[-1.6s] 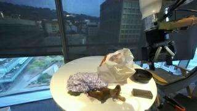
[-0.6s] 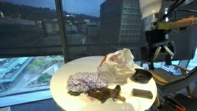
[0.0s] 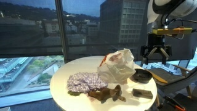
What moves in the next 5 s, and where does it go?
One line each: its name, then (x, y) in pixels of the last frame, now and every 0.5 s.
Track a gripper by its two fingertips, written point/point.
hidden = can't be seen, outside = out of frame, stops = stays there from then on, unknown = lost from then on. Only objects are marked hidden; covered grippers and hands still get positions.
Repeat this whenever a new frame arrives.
black bowl: (143, 76) (143, 76) (143, 76) (143, 76) (143, 76) (143, 76) (143, 75) (144, 74) (146, 74) (147, 73) (147, 73)
gripper: (164, 64)/(148, 64) (164, 69)/(148, 66) (159, 75)/(145, 70) (157, 78)/(145, 74) (156, 81)/(145, 76) (156, 83)/(146, 78) (152, 82)/(147, 79) (150, 79)/(149, 79) (154, 78)/(153, 77) (155, 75)/(154, 74) (155, 70)/(154, 69)

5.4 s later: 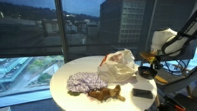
black bowl: (147, 73) (147, 73) (147, 73) (147, 73) (148, 73) (149, 74) (149, 74) (149, 73) (148, 74) (153, 72) (162, 68)
gripper: (155, 71)/(151, 68) (158, 69)/(152, 64) (159, 63)/(152, 57) (151, 64)/(144, 59) (147, 71)/(140, 66) (147, 74)/(141, 69) (147, 74)/(141, 70) (143, 73)/(141, 71) (141, 73)/(141, 72) (144, 71)/(144, 71) (152, 69)/(152, 69)

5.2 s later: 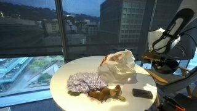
black bowl: (166, 66) (165, 56) (156, 50) (146, 52) (139, 57) (132, 62) (128, 65) (122, 64) (119, 69) (118, 71) (118, 71)
gripper: (155, 67)/(155, 67) (154, 57)/(154, 57) (143, 50)/(142, 50) (133, 52)/(132, 52) (125, 58)/(125, 58) (121, 63)/(121, 63) (118, 67)/(117, 67) (112, 64)/(112, 64) (109, 70)/(109, 70) (113, 69)/(108, 69) (122, 64)/(113, 63)

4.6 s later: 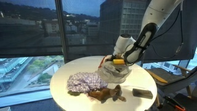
gripper: (114, 67)/(109, 67) (124, 64)/(115, 64) (136, 62)/(125, 61) (141, 63)/(129, 63) (139, 64)/(127, 65) (137, 66)/(125, 67) (118, 61)/(108, 63) (104, 65)/(94, 67) (96, 71)/(87, 73) (95, 74)/(86, 76) (94, 80)/(85, 81)

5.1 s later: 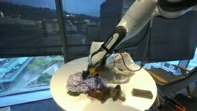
purple checkered cloth: (86, 83) (86, 83) (86, 82) (87, 80) (91, 74) (94, 63) (109, 53) (130, 46) (144, 46) (136, 56) (127, 63)
gripper: (93, 80)/(85, 81) (90, 81)/(87, 81) (88, 77)/(88, 77) (90, 69)/(89, 69) (91, 60)/(90, 60) (95, 44)/(94, 44) (110, 30)/(108, 30) (137, 25)/(136, 25) (151, 23)/(150, 24) (139, 36)/(138, 36) (128, 45)/(127, 45)

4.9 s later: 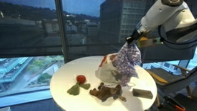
purple checkered cloth: (128, 63) (125, 67) (123, 70) (124, 72) (124, 73) (125, 73) stops
gripper: (129, 44)/(128, 44) (122, 50)/(121, 50) (117, 59)/(116, 59) (112, 63)/(112, 63) (113, 60)/(109, 64) (123, 55)/(117, 62) (120, 58)/(113, 65) (111, 66)/(102, 72) (110, 79)/(102, 84) (109, 85)/(100, 91) (110, 84)/(103, 89)

